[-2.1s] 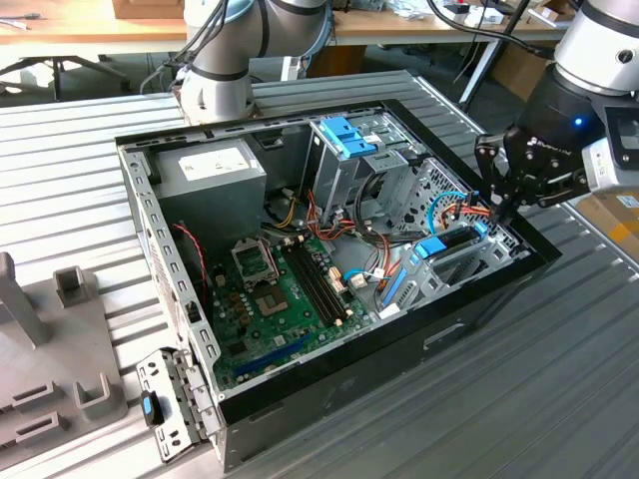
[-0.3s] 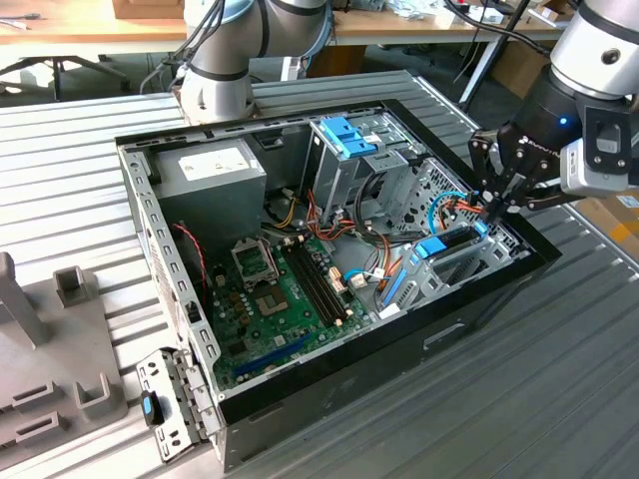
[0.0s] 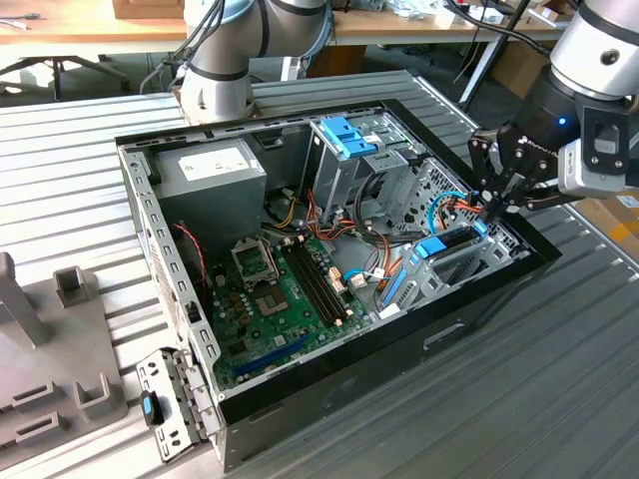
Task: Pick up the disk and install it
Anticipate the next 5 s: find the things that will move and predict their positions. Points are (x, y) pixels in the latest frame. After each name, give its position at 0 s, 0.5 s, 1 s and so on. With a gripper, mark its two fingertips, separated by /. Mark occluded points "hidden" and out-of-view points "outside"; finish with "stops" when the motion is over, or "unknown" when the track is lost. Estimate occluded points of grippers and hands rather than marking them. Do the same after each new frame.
gripper: (492, 216)/(487, 213) (489, 214)/(484, 212) (487, 216)/(482, 213) (484, 219)/(479, 216) (483, 220)/(478, 217) stops

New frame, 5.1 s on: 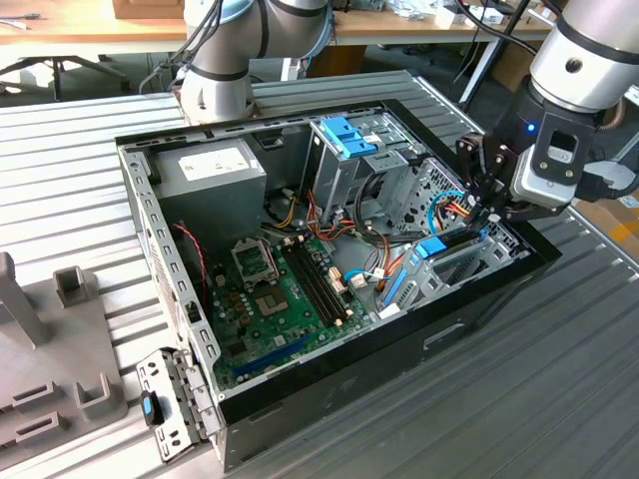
gripper: (478, 223)/(474, 219) (476, 223)/(472, 220) (475, 224)/(471, 220) (473, 225)/(468, 222) (471, 225)/(467, 222) (469, 227)/(465, 224) stops

